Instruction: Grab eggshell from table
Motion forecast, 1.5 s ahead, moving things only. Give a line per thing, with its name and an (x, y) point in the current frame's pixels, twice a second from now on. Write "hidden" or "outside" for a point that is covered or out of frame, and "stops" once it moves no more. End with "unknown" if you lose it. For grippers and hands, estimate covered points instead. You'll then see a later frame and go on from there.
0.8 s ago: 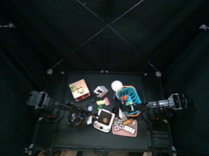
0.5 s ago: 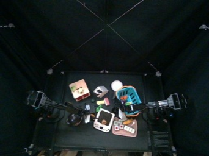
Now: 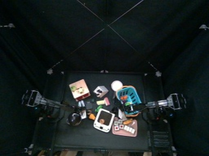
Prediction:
brown eggshell: (102, 121) (103, 124) (106, 125) (110, 124)

